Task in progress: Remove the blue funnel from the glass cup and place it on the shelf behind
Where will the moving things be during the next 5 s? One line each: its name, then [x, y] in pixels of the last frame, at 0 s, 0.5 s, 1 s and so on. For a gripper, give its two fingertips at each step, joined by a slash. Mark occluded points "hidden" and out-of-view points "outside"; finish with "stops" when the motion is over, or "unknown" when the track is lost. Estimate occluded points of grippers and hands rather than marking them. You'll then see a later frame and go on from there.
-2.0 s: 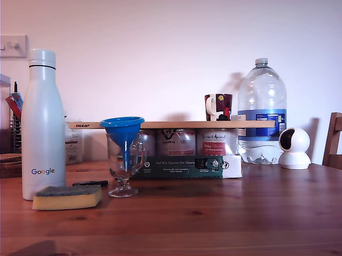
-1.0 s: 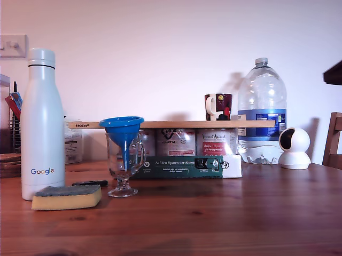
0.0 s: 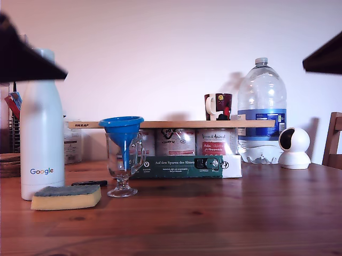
blue funnel: [123, 135] [123, 135] [123, 135] [123, 135] [123, 135] [122, 135] [122, 135] [123, 135] [123, 134] [120, 127] [121, 126]
left gripper: [67, 73]/[65, 77] [83, 83]/[87, 105] [94, 101]/[96, 125] [102, 106]/[103, 128] [108, 111]/[106, 132] [112, 111]/[111, 132] [111, 120]/[110, 138] [114, 121]/[113, 134] [117, 122]/[116, 130] [115, 116]/[115, 124] [118, 115]/[118, 123]
right gripper: [303, 62]/[305, 70] [296, 81]/[298, 88] [287, 69]/[290, 77] [284, 82]/[286, 90] [283, 89]/[285, 97] stops

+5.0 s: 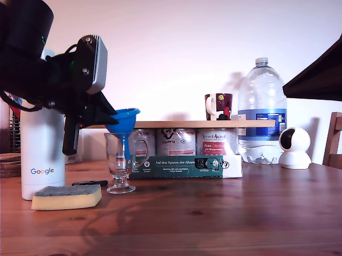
blue funnel: [121, 126] [115, 99] [119, 78] [146, 52] [161, 64] [161, 89] [151, 100] [153, 101] [154, 108] [152, 107] [145, 97]
left gripper: [118, 115]/[118, 123] [110, 86]/[110, 93] [112, 65]/[115, 71] [139, 36]/[144, 40] [152, 49]/[157, 52] [152, 75]/[158, 77] [143, 85]/[149, 87] [144, 86]/[150, 89] [137, 88]/[158, 89] [142, 91]/[153, 92] [137, 85]/[143, 86]
right gripper: [282, 87]/[285, 95] [282, 87]/[285, 95] [282, 87]/[285, 95] [282, 87]/[284, 95] [282, 89]/[285, 97] [282, 89]/[285, 97] [278, 74]/[281, 79] [291, 55]/[292, 62] [291, 55]/[292, 63] [291, 59]/[293, 67] [291, 59]/[293, 67]

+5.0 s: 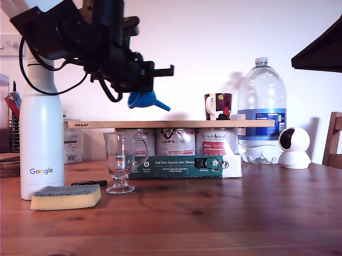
blue funnel: [145, 97] [145, 100] [145, 103] [145, 106] [145, 108] stops
left gripper: [137, 84]/[143, 86] [137, 88]/[143, 89] [137, 91]/[144, 93] [135, 94]/[146, 95] [131, 95]/[149, 98] [126, 96]/[149, 100] [120, 93]/[144, 99] [118, 73]/[142, 78] [127, 55]/[149, 62] [153, 48]/[173, 53] [119, 42]/[130, 46]

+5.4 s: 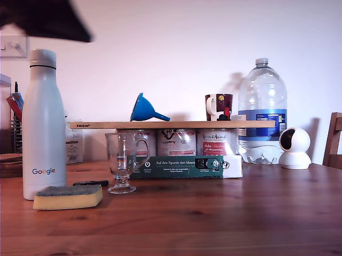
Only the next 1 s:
left gripper: [88, 37]/[91, 40] [15, 48]/[16, 52] outside

